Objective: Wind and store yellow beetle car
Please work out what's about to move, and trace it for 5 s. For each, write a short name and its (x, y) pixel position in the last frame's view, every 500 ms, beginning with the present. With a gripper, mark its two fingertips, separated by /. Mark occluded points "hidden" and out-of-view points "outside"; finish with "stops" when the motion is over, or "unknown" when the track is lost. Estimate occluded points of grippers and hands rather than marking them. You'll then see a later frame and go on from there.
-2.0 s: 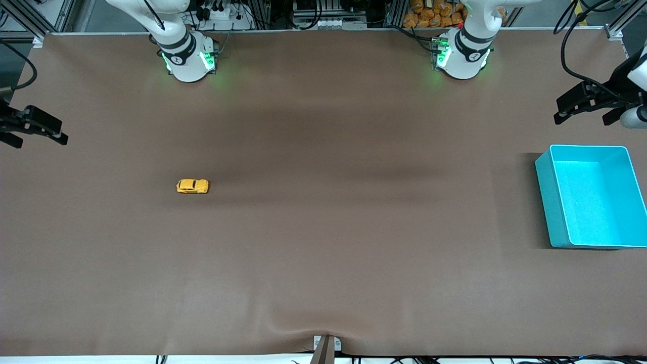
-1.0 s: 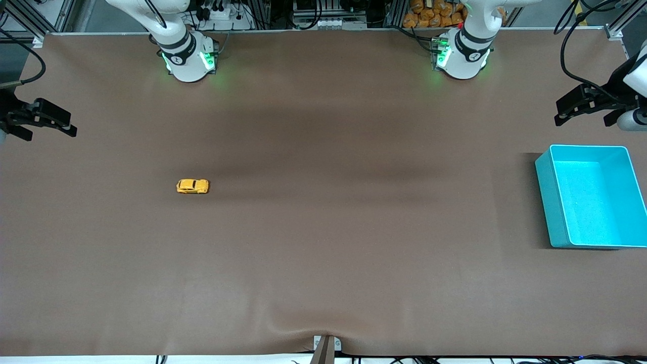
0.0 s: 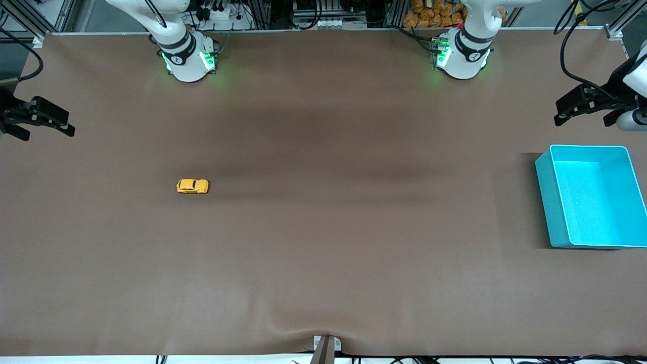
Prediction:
robot's left gripper: (558, 122)/(603, 122) (558, 122)/(603, 122) (558, 122)/(603, 122) (558, 122)/(603, 122) (558, 122)/(603, 122) (558, 123)/(603, 123) (558, 124)/(603, 124) (551, 135)/(593, 135) (564, 134)/(607, 131) (562, 134)/(606, 129) (550, 129)/(594, 124)
robot's right gripper: (30, 137)/(72, 133) (30, 137)/(72, 132) (31, 136)/(72, 132) (32, 137)/(73, 132) (35, 138)/(77, 133) (37, 138)/(80, 133) (39, 138)/(82, 133) (50, 139)/(91, 133) (60, 140)/(99, 135) (91, 168)/(126, 160) (130, 179)/(160, 165)

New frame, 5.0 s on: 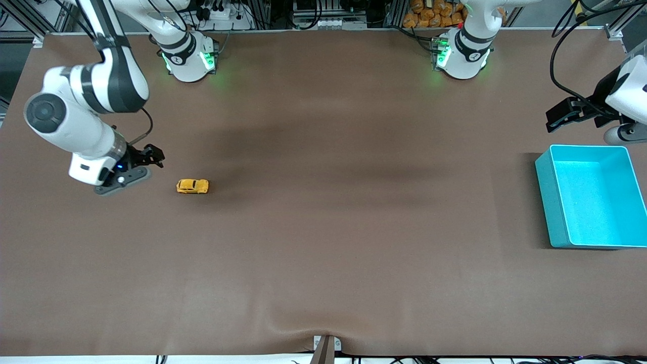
yellow beetle toy car: (193, 186) (193, 186) (193, 186) (193, 186) (193, 186) (189, 186) (184, 187) (179, 187) (172, 187) (164, 186) (155, 186)
robot's left gripper: (550, 128)/(594, 124) (549, 137)/(591, 132) (548, 140)/(591, 135) (553, 143)/(595, 138) stops
robot's right gripper: (129, 178)/(159, 165) (151, 193)/(171, 172) (170, 202)/(180, 177) (188, 199)/(192, 176) (188, 195)/(191, 177) (186, 192)/(188, 181) (178, 192)/(180, 182) (175, 192)/(177, 181) (173, 191)/(175, 181) (165, 191)/(167, 181) (150, 191)/(152, 180)

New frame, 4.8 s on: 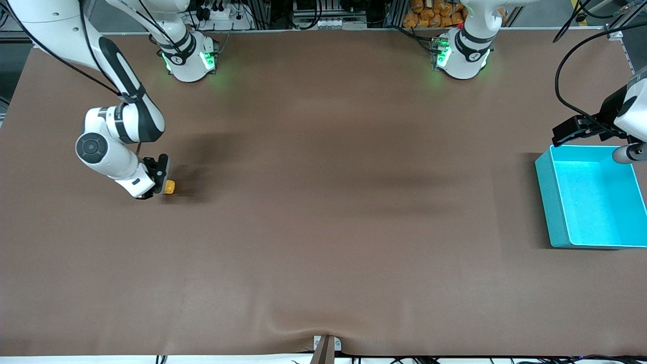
yellow beetle toy car: (159, 186) (148, 185) (142, 185) (163, 187) (281, 193) (434, 195) (516, 189) stops
robot's left gripper: (556, 143)/(598, 137) (556, 143)/(599, 137) (559, 143)/(601, 137) (563, 143)/(605, 137) (565, 143)/(608, 137) (564, 145)/(606, 139) (567, 161)/(606, 153) (566, 187)/(600, 178) (566, 196)/(592, 177) (550, 205)/(569, 180) (526, 212)/(543, 186)
robot's right gripper: (155, 191)/(157, 181) (144, 190)/(146, 180) (137, 190)/(140, 178) (117, 193)/(123, 168) (106, 189)/(114, 164) (88, 188)/(97, 161) (62, 191)/(74, 163) (17, 200)/(42, 169) (4, 192)/(40, 166) outside/(35, 165) outside/(36, 156)

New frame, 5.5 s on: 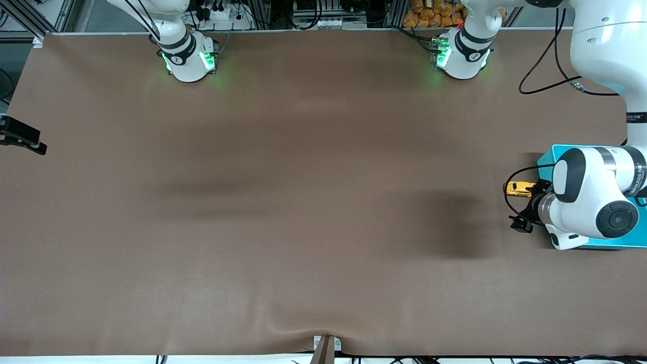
yellow beetle toy car: (521, 189) (521, 189) (521, 189) (521, 189) (521, 189) (520, 187) (534, 192) (575, 189) (609, 186) (615, 184) (615, 181)
robot's left gripper: (512, 217)/(527, 191) (517, 206)/(527, 180) (540, 189)/(542, 162) (532, 191)/(532, 165) (528, 196)/(527, 172) (525, 194)/(525, 181) (533, 201)/(534, 187) (588, 202)/(591, 187) (607, 199)/(615, 187) (613, 190)/(628, 184) (602, 187)/(617, 187)
robot's right gripper: outside/(44, 151) (7, 155)/(53, 151) (12, 154)/(57, 150) (24, 144)/(70, 140) (19, 144)/(66, 141) (20, 146)/(67, 142) (31, 149)/(76, 145) (30, 150)/(75, 146) (27, 150)/(72, 147) (25, 149)/(71, 146) (21, 149)/(67, 147)

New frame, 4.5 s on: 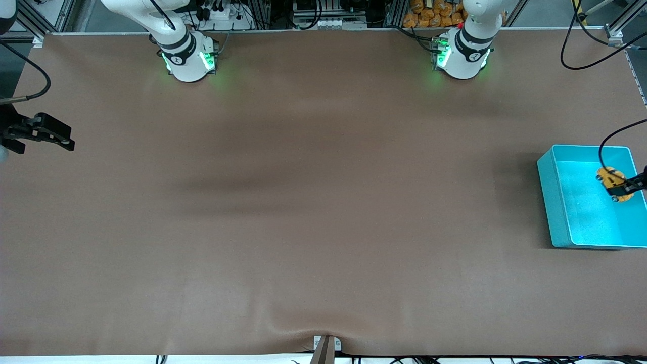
yellow beetle toy car: (615, 184) (616, 180) (601, 190) (585, 200) (582, 203) stops
robot's left gripper: (611, 192)/(625, 185) (605, 186)/(621, 185) (579, 204)/(595, 205) (574, 207)/(589, 207) (578, 204)/(596, 203) (593, 213)/(628, 214) (588, 195)/(629, 197) (545, 178)/(586, 178) (521, 150)/(563, 150) (527, 120)/(571, 123) (537, 117)/(581, 122)
robot's right gripper: (25, 149)/(71, 146) (21, 149)/(67, 147) (17, 148)/(63, 146) stops

